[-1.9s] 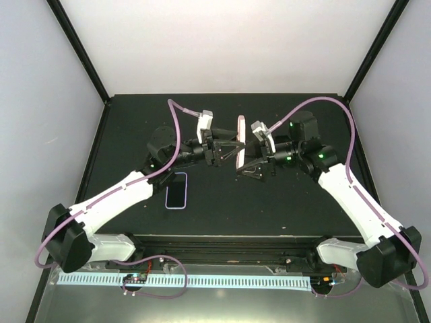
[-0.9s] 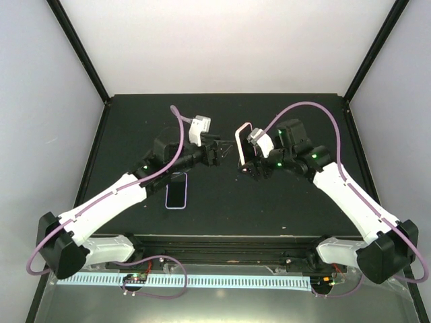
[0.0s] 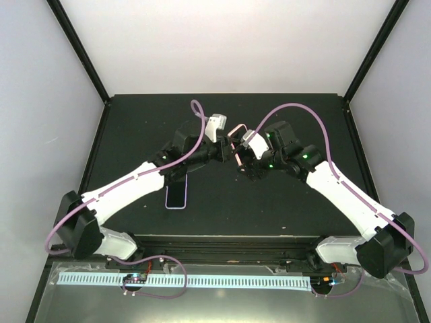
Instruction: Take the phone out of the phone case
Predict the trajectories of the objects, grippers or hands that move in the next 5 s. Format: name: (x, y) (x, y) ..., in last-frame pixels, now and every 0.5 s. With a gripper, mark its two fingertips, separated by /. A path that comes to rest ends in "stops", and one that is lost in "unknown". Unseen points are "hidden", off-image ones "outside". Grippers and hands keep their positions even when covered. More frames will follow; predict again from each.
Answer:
pink phone case: (242, 146) (242, 145) (238, 148) (229, 159) (225, 175) (222, 179) (220, 177) (220, 178) (219, 180) (219, 183) (219, 187)
magenta-edged phone: (242, 146) (242, 145) (238, 148) (229, 159) (225, 175) (222, 179) (220, 177) (220, 178) (219, 180) (219, 183) (219, 187)
left gripper: (242, 143)/(236, 141) (245, 142)/(240, 140) (240, 143)/(235, 141) (230, 152)/(225, 152) (227, 170)/(222, 169) (224, 174)/(219, 173) (222, 172)/(217, 171) (222, 173)/(217, 172) (220, 175)/(216, 174) (220, 178)/(215, 176) (220, 181)/(215, 179)
right gripper: (238, 169)/(244, 163) (238, 168)/(244, 163) (237, 170)/(243, 165) (234, 180)/(240, 173) (237, 193)/(239, 178) (238, 199)/(240, 182) (238, 200)/(241, 185) (238, 201)/(241, 189) (238, 202)/(241, 192) (240, 201)/(242, 192) (245, 197)/(246, 189)

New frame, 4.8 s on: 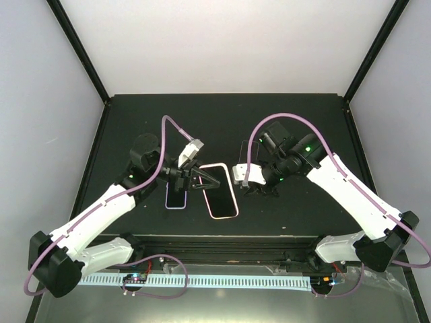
pink phone case: (219, 191) (220, 180) (219, 181) (218, 183) (217, 181) (216, 175) (214, 173) (213, 166) (210, 161) (212, 162) (220, 167)
magenta-edged phone: (219, 191) (220, 180) (219, 181) (218, 183) (217, 181) (216, 175) (214, 173) (213, 166) (210, 161) (211, 162) (219, 167)
left gripper: (220, 184)/(215, 182) (220, 174)/(215, 173) (219, 175)/(215, 174) (218, 177)/(214, 176) (218, 175)/(213, 174) (217, 170)/(212, 169) (216, 167)/(211, 167) (214, 160)/(210, 160) (215, 154)/(210, 154) (204, 165)/(197, 164) (208, 186)/(203, 182)
right gripper: (245, 194)/(246, 188) (246, 203)/(248, 192) (240, 199)/(242, 191) (238, 199)/(240, 191) (238, 194)/(238, 185) (236, 185)/(238, 176) (232, 179)/(236, 171) (229, 172)/(231, 166) (224, 167)/(226, 163) (217, 169)/(222, 166) (223, 174)/(227, 171)

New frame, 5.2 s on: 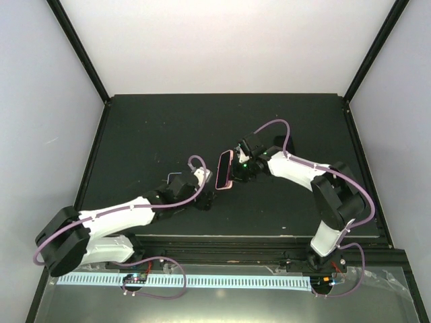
pink phone case: (225, 170) (226, 170) (226, 169) (222, 170) (217, 169) (221, 168) (229, 157) (277, 125) (283, 133) (285, 136) (287, 135)
magenta-edged phone: (224, 170) (224, 170) (224, 170) (219, 171) (216, 170) (217, 168) (207, 160) (202, 165) (215, 163) (226, 158) (228, 159)
left gripper: (215, 196)/(209, 191) (224, 189)/(220, 184) (228, 183)/(223, 179) (225, 178)/(220, 175) (219, 176)/(213, 174) (217, 173)/(211, 171) (207, 170)/(202, 168) (202, 174)/(198, 172) (218, 170)/(214, 169) (230, 166)/(226, 166) (232, 166)/(228, 167)
right gripper: (228, 178)/(231, 173) (229, 177)/(231, 173) (229, 176)/(231, 171) (227, 175)/(229, 171) (225, 173)/(227, 167) (226, 170)/(228, 165) (235, 164)/(238, 162) (280, 137)/(284, 140) (286, 145)/(290, 148) (289, 148)/(293, 151) (290, 147)/(294, 150)

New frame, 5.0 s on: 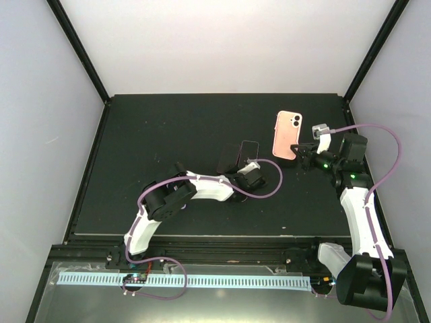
pink phone case: (287, 135) (294, 136) (312, 137) (310, 147) (306, 148) (304, 149) stops
phone in lavender case: (176, 190) (176, 190) (176, 190) (176, 190) (176, 190) (176, 190) (176, 190) (176, 190) (176, 190) (178, 192) (193, 203)
left gripper: (232, 166)/(228, 167) (231, 169)/(226, 171) (229, 184)/(222, 183) (223, 201)/(216, 198) (221, 204)/(215, 201) (220, 199)/(212, 197) (210, 190)/(200, 189) (198, 181)/(187, 181) (193, 180)/(185, 179) (192, 179)/(185, 177) (207, 191)/(201, 188)
right gripper: (290, 147)/(294, 150) (297, 146)/(301, 149) (317, 143)/(320, 144) (315, 151)/(319, 150) (312, 152)/(315, 150) (315, 149)/(317, 145) (293, 155)/(297, 154) (279, 165)/(286, 170) (278, 162)/(285, 168) (277, 164)/(283, 169) (275, 165)/(282, 170)

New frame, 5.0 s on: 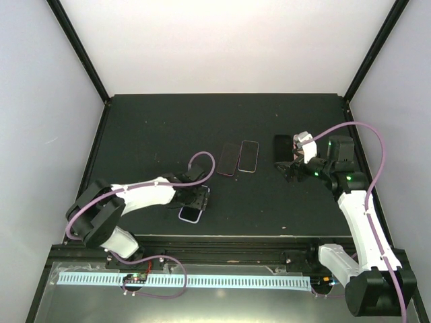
phone in lavender case: (194, 205) (196, 206) (196, 206) (200, 193) (207, 165) (205, 158) (194, 152) (191, 151) (188, 151) (198, 149) (217, 150)
left gripper: (208, 192)/(202, 189) (214, 196)/(206, 192) (214, 196)/(206, 192) (214, 186)/(208, 184) (217, 164)/(213, 165) (214, 156)/(210, 158) (202, 148)/(198, 150) (199, 146)/(194, 149) (196, 146)/(192, 149) (193, 142)/(190, 145) (199, 151)/(195, 148)
right gripper: (275, 165)/(282, 170) (275, 165)/(282, 170) (274, 165)/(282, 170) (272, 161)/(280, 166) (268, 154)/(276, 159) (238, 167)/(244, 165) (214, 166)/(219, 166) (207, 167)/(212, 164) (204, 165)/(208, 162) (213, 161)/(217, 160) (231, 162)/(235, 162)

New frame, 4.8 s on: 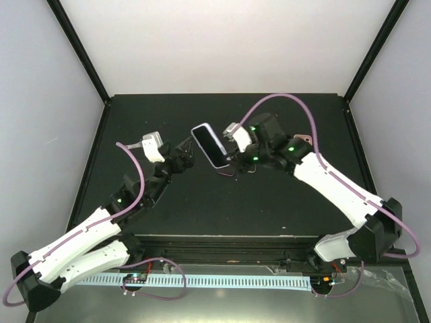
phone in lavender case: (211, 146) (227, 156) (224, 167) (224, 170) (225, 176) (226, 180) (227, 185) (228, 188) (224, 182) (221, 174) (220, 169)
left gripper: (191, 137)/(189, 141) (211, 171)/(205, 158) (217, 170)/(207, 160) (219, 168)/(214, 167) (220, 173)/(215, 172) (221, 177)/(216, 176) (223, 181)/(218, 180) (224, 182)/(219, 181) (219, 177)/(214, 176) (217, 170)/(212, 170) (214, 167)/(209, 166)
right gripper: (224, 158)/(228, 158) (242, 168)/(246, 167) (240, 179)/(244, 176) (242, 182)/(245, 176) (245, 190)/(246, 177) (246, 196)/(246, 185) (246, 203)/(247, 192) (246, 205)/(247, 194) (243, 197)/(245, 187) (239, 182)/(241, 173) (237, 170)/(238, 164)

